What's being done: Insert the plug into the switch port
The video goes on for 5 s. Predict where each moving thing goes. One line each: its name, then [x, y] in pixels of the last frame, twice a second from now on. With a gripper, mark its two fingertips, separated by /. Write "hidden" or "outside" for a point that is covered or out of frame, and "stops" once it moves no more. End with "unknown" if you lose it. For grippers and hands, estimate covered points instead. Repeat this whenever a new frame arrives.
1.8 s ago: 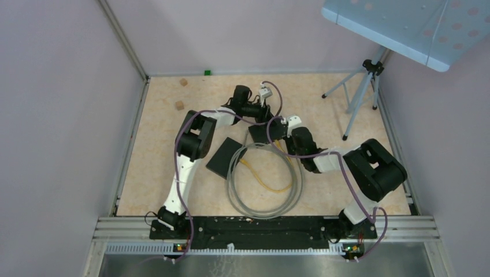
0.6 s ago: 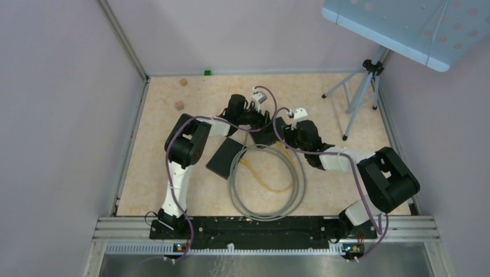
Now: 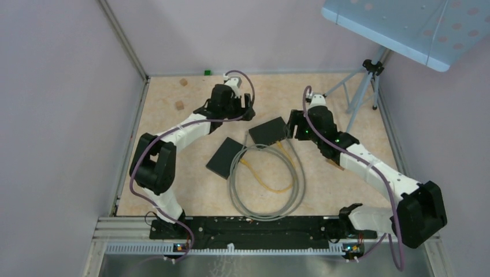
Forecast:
black network switch: [269, 132] [271, 132] [271, 132] [272, 132] [272, 132] [272, 132] [272, 132] [273, 131] [285, 125] stops
coiled grey network cable: [267, 181] [267, 181] [267, 181] [267, 181] [265, 181] [259, 184] [260, 187] [268, 185] [282, 179] [279, 180] [276, 180]
robot's left gripper: [238, 113]/[254, 114] [237, 137]/[251, 138] [240, 140]/[251, 142] [246, 140]/[246, 140] [237, 126]/[237, 126] [214, 154]/[214, 154] [211, 165]/[211, 165] [213, 165]/[213, 165] [221, 168]/[221, 168] [227, 159]/[227, 159] [226, 147]/[226, 147]
robot's right gripper: [285, 128]/[301, 128] [294, 144]/[305, 145] [297, 147]/[304, 148] [297, 148]/[304, 148] [296, 146]/[303, 145] [266, 171]/[271, 168] [263, 173]/[264, 173] [285, 157]/[286, 158] [302, 146]/[303, 146] [290, 136]/[296, 135] [245, 161]/[252, 156]

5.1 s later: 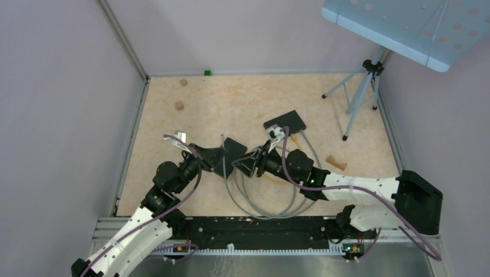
coiled grey network cable: [276, 181] [276, 181] [279, 181] [285, 181] [290, 181] [291, 181] [291, 181] [289, 180] [287, 180] [286, 177] [284, 174]
robot's left gripper: [227, 147]/[227, 147] [228, 149]/[228, 149] [227, 148]/[235, 151] [229, 140]/[234, 164] [248, 157]/[241, 185] [258, 171]/[250, 192] [257, 174]/[254, 182] [257, 176]/[257, 176] [251, 187]/[251, 187] [249, 159]/[243, 194] [248, 146]/[248, 180]
robot's right gripper: [232, 162]/[239, 157] [220, 162]/[224, 159] [222, 163]/[223, 163] [247, 177]/[247, 175] [254, 191]/[254, 190] [255, 193]/[255, 192] [255, 192]/[255, 191] [256, 195]/[254, 183] [249, 198]/[246, 192] [250, 181]/[250, 179] [255, 152]/[256, 150]

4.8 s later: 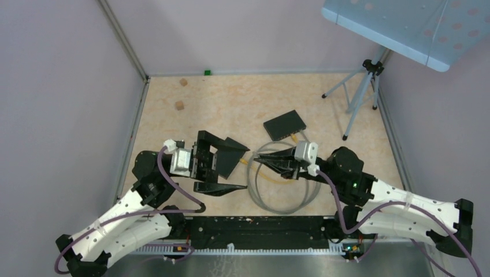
robot's left gripper: [250, 150]/[247, 184] [245, 142]/[247, 174] [247, 148]/[248, 175] [247, 147]/[249, 168] [248, 149]/[250, 166] [245, 144]/[249, 166] [246, 152]/[247, 157] [244, 157]/[244, 157] stops
robot's right gripper: [254, 156]/[254, 155] [249, 158]/[250, 157] [244, 152]/[245, 151] [241, 150]/[242, 149] [242, 151]/[243, 150] [243, 153]/[244, 152] [243, 155]/[244, 154] [248, 168]/[254, 157] [248, 173]/[252, 160] [248, 174]/[251, 161] [246, 168]/[250, 156]

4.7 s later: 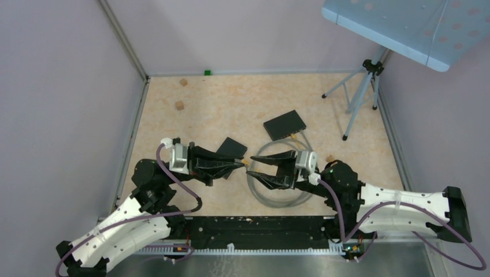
robot's left gripper: [244, 160]/[244, 160] [244, 160]/[244, 160] [242, 164]/[242, 164] [241, 169]/[241, 169] [241, 169]/[241, 169] [241, 169]/[241, 169] [240, 149]/[242, 180] [229, 133]/[244, 145] [205, 140]/[222, 139] [198, 145]/[215, 141] [204, 146]/[220, 144]
robot's right gripper: [247, 170]/[251, 157] [247, 170]/[250, 157] [243, 172]/[245, 159] [238, 174]/[239, 162] [237, 175]/[237, 166] [237, 173]/[237, 168] [239, 167]/[239, 166] [259, 142]/[260, 141] [277, 125]/[278, 124] [258, 157]/[258, 156] [245, 176]/[246, 175]

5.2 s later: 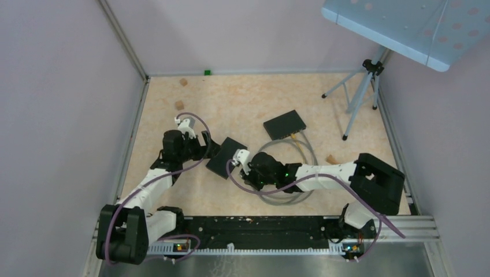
robot's left gripper: [205, 149]/[221, 147] [208, 154]/[223, 152] [211, 156]/[224, 155] [210, 153]/[223, 152] [211, 158]/[222, 157] [213, 157]/[222, 156] [216, 156]/[224, 156] stops

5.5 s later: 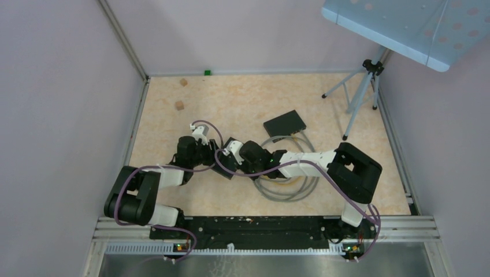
robot's left gripper: [219, 155]/[227, 155] [220, 154]/[228, 155] [220, 154]/[228, 154] [221, 153]/[228, 154] [220, 153]/[229, 154] [213, 137]/[227, 140] [212, 139]/[225, 156] [229, 164]/[232, 188] [245, 168]/[245, 188] [250, 174]/[250, 180] [251, 163]/[251, 163]
robot's right gripper: [245, 172]/[246, 172] [246, 173]/[246, 172] [246, 172]/[247, 172] [245, 171]/[246, 170] [246, 170]/[247, 169] [253, 160]/[254, 160] [258, 154]/[259, 153] [256, 173]/[256, 172] [253, 175]/[253, 174] [254, 178]/[253, 177] [254, 172]/[254, 162]

